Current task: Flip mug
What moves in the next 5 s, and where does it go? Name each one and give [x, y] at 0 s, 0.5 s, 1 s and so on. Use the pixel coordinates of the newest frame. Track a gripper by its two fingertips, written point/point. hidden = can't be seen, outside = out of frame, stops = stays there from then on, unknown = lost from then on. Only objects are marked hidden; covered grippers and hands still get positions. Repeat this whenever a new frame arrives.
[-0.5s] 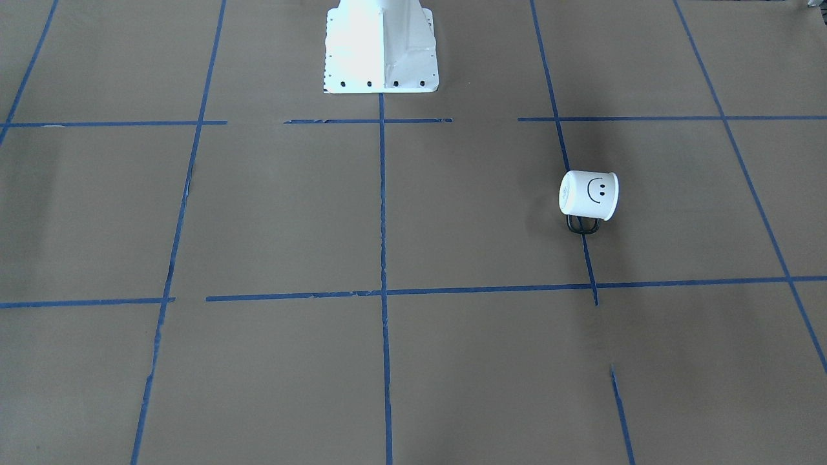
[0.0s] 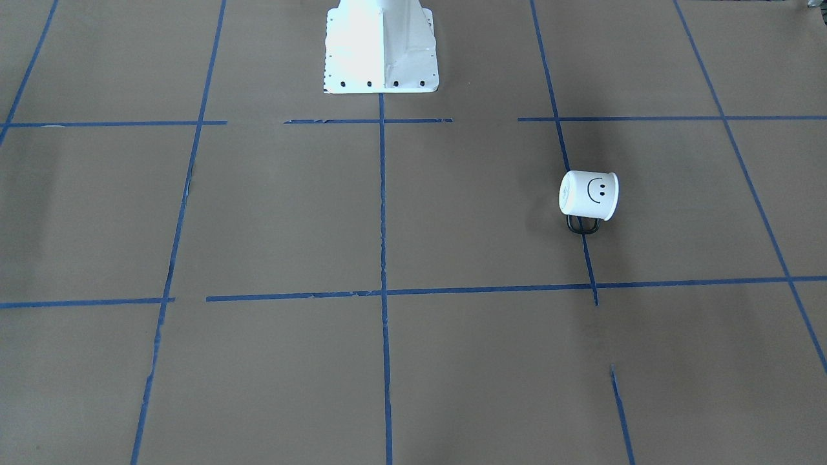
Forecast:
white smiley mug: [588, 199] [588, 199] [588, 199] [588, 199] [588, 199] [588, 199] [587, 199] [577, 195] [543, 183] [505, 180] [460, 190]
robot's left gripper: outside outside [808, 198]/[762, 189] [705, 206]/[668, 199] [645, 201]/[618, 184] [615, 198]/[595, 176] [595, 198]/[580, 174] [570, 182]/[565, 173] [530, 166]/[530, 165] [494, 163]/[493, 161] [442, 184]/[440, 183]

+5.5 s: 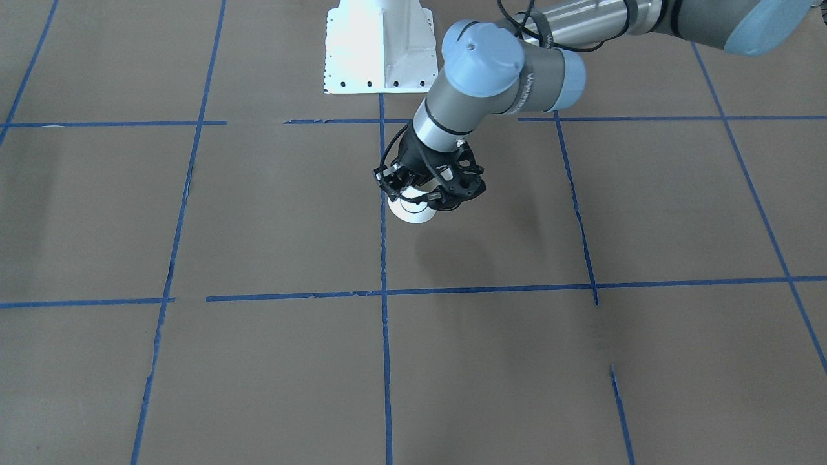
white smiley mug: [416, 200] [398, 207] [392, 209] stops
robot's left gripper: [396, 195]/[393, 196] [374, 213]/[372, 214] [374, 208]/[364, 210] [423, 188]/[375, 193] [640, 206]/[583, 199] outside outside stops

